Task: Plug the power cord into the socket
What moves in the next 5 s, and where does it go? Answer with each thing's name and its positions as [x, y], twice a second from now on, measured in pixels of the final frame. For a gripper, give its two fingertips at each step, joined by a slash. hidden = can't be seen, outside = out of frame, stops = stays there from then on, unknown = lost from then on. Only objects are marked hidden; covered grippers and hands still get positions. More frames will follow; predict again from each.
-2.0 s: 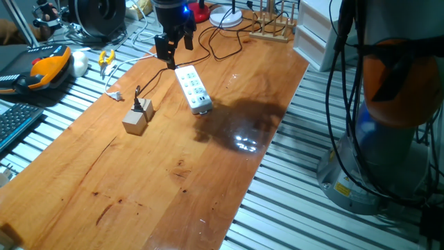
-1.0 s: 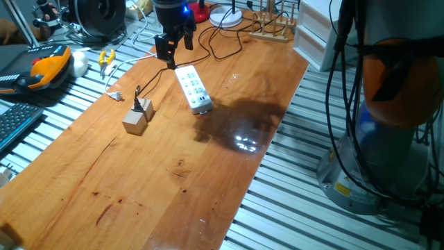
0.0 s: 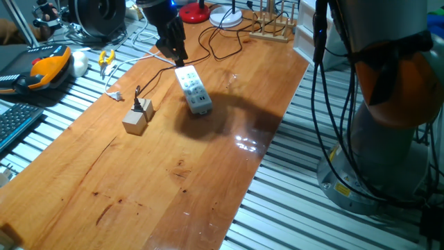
gripper: [180, 65]/[184, 58] [182, 62]/[183, 61] [182, 61]/[182, 61] [182, 61]/[182, 61] [183, 61]/[183, 61] [183, 61]/[183, 61] [182, 62]/[182, 62] [182, 62]/[182, 62] [179, 61]/[179, 61] [154, 70]/[154, 70] [150, 74]/[150, 74]

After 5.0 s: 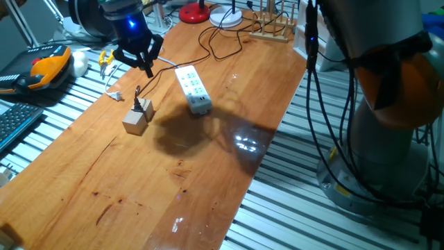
gripper: [150, 74]/[150, 74] [150, 74]/[150, 74] [150, 74]/[150, 74] [149, 75]/[149, 75] [144, 77]/[144, 77] [138, 81]/[141, 81] [128, 84]/[144, 85] [129, 88]/[145, 87] [129, 91]/[145, 90] [131, 93]/[146, 93] [131, 97]/[146, 96]

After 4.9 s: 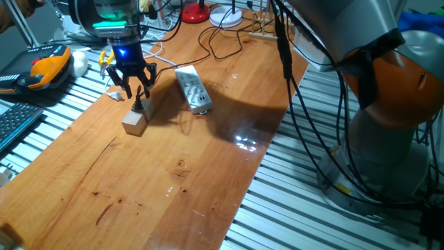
black power plug: [137, 106] [137, 106] [137, 106] [137, 106] [137, 106] [140, 105] [142, 104] [141, 96] [140, 88] [139, 83] [139, 83]
gripper: [131, 95]/[146, 95] [132, 98]/[147, 98] [132, 99]/[147, 99] [133, 101]/[149, 101] [134, 104]/[149, 103] [135, 104]/[148, 104] [138, 104]/[146, 104] [138, 98]/[145, 98] [138, 87]/[145, 87] [136, 85]/[143, 83] [137, 85]/[143, 82]

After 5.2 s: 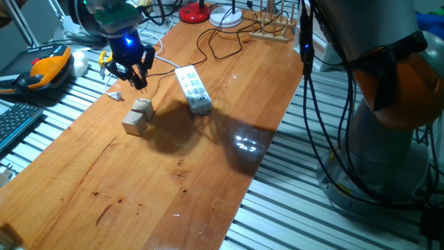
black power plug: [139, 83] [139, 83] [139, 83] [139, 83] [145, 78] [155, 68] [167, 63] [175, 64] stops
gripper: [137, 85]/[143, 82] [137, 85]/[143, 82] [138, 85]/[143, 81] [138, 85]/[142, 81] [141, 79]/[144, 74] [154, 71]/[155, 66] [167, 66]/[167, 61] [175, 67]/[176, 63] stops

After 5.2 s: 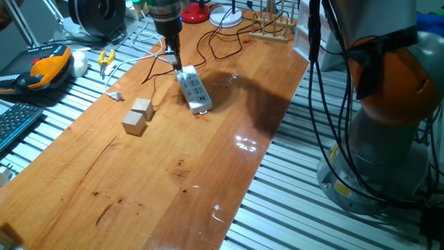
black power plug: [177, 65] [179, 63] [180, 62] [180, 62] [181, 61] [184, 59] [186, 61] [187, 65] [187, 66] stops
gripper: [176, 67]/[177, 63] [178, 66]/[179, 62] [180, 65]/[181, 61] [180, 65]/[181, 60] [180, 64]/[181, 60] [184, 61]/[184, 58] [185, 62]/[186, 59] [186, 67]/[187, 64] [186, 68]/[186, 65] stops

